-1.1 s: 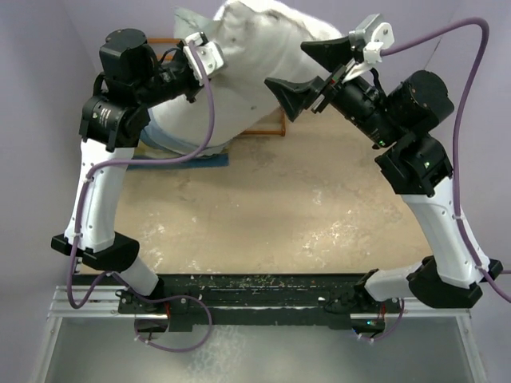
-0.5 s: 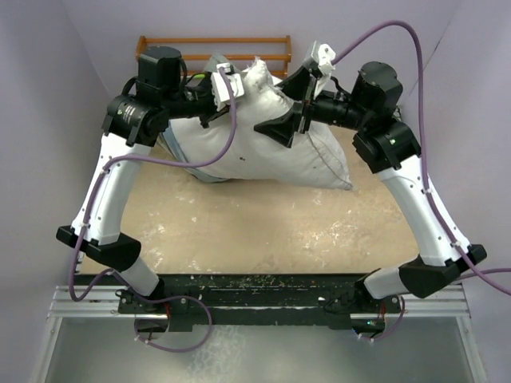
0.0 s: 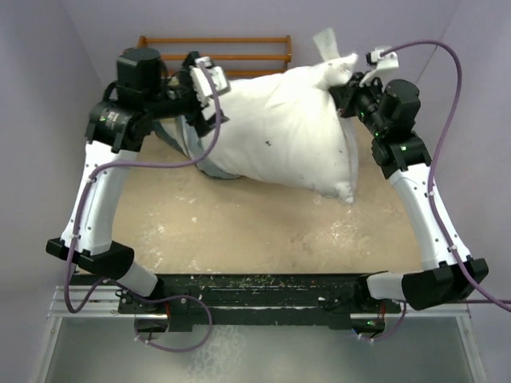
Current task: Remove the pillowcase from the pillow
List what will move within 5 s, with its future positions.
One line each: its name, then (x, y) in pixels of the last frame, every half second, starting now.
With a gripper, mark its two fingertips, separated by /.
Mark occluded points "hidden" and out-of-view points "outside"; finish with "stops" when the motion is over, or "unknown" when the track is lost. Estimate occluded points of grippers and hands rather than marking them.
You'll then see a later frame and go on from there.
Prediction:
white pillow: (275, 129) (274, 132) (273, 136) (274, 137) (276, 138) (276, 143) (289, 154) (335, 156) (336, 163) (345, 181) (343, 180)
blue, olive and cream pillowcase: (185, 136) (191, 127) (192, 122) (180, 126) (167, 131) (153, 145) (133, 172) (121, 182) (150, 178) (155, 182) (146, 185)
robot's left gripper: (214, 81)/(229, 116) (135, 113)/(159, 128) (142, 91)/(165, 104) (163, 88)/(173, 95) (169, 102)/(169, 102) (54, 106)/(54, 106) (23, 130)/(23, 130) (57, 120)/(57, 120) (178, 108)/(188, 121) (159, 96)/(179, 122) (169, 115)/(178, 146)
robot's right gripper: (330, 88)/(332, 88) (339, 102)/(342, 101) (339, 107)/(341, 106) (342, 116)/(344, 115) (347, 110)/(348, 109) (368, 102)/(370, 103) (397, 114)/(399, 115) (424, 120)/(426, 122) (420, 97)/(444, 122) (405, 70)/(433, 90) (296, 142)/(324, 146)

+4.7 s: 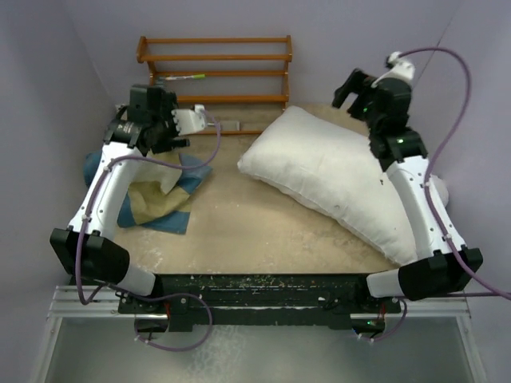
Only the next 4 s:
blue, olive and cream pillowcase: (148, 186) (144, 184) (145, 185) (175, 184) (192, 185) stops
robot's left gripper: (154, 107)/(164, 138) (186, 102)/(203, 130) (95, 178)/(121, 185) (134, 183)/(156, 193) (170, 168)/(189, 178) (158, 175)/(183, 184) (159, 201)/(183, 209) (152, 200)/(178, 205) (150, 204)/(177, 209)
robot's right gripper: (340, 90)/(369, 101) (292, 141)/(319, 143) (307, 145)/(336, 146) (325, 145)/(355, 149) (327, 144)/(358, 150) (343, 159)/(373, 170) (361, 191)/(390, 205) (353, 193)/(384, 200) (335, 196)/(365, 193)

